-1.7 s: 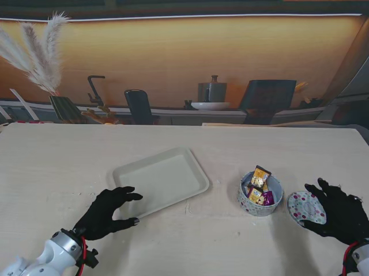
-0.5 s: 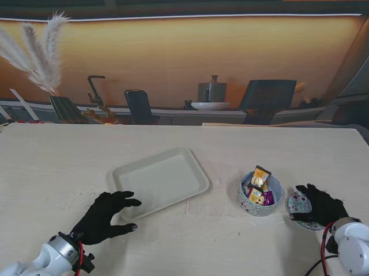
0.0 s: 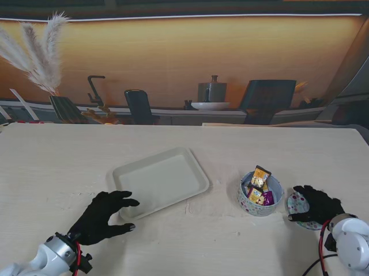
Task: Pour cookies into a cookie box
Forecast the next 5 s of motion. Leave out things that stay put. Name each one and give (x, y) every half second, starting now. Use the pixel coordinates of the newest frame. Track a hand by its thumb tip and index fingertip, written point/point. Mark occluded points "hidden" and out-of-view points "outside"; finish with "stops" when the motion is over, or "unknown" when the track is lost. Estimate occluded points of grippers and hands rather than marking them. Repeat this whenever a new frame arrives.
round polka-dot tin lid: (310, 210) (308, 212) (307, 213) (305, 215) (303, 220) (302, 223) (295, 223) (277, 218) (262, 206) (255, 193) (258, 188)
right black-gloved robot hand: (289, 217)/(294, 188) (288, 218)/(297, 189) (287, 218)/(299, 191) (287, 219)/(301, 193) (289, 220)/(302, 197) (290, 218)/(300, 200) (287, 215)/(292, 204) (275, 215)/(279, 205) (263, 201)/(268, 191) (257, 183)/(263, 175) (263, 176)/(271, 172)

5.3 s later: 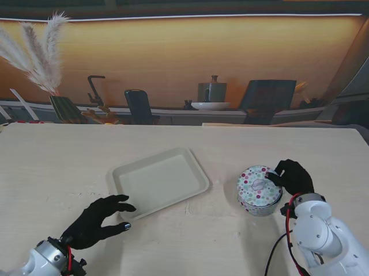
right black-gloved robot hand: (266, 175)/(275, 172) (271, 179)/(278, 180) (273, 179)/(280, 176) (269, 175)/(277, 162) (253, 186)/(259, 166) (244, 196)/(248, 174) (244, 199)/(250, 178) (243, 200)/(249, 178) (245, 204)/(250, 181) (244, 202)/(249, 179) (225, 203)/(231, 177)

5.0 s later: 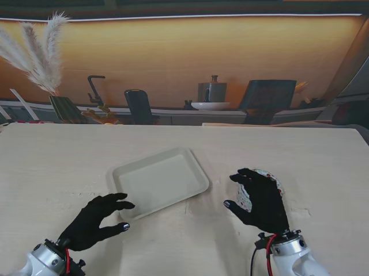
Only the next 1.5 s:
left black-gloved robot hand: (129, 226)/(134, 206) (137, 228)/(142, 200) (136, 225)/(140, 196) (135, 222)/(139, 192)
right black-gloved robot hand: (225, 203)/(231, 177) (185, 215)/(186, 183) (183, 217)/(184, 185) (182, 220)/(182, 186)

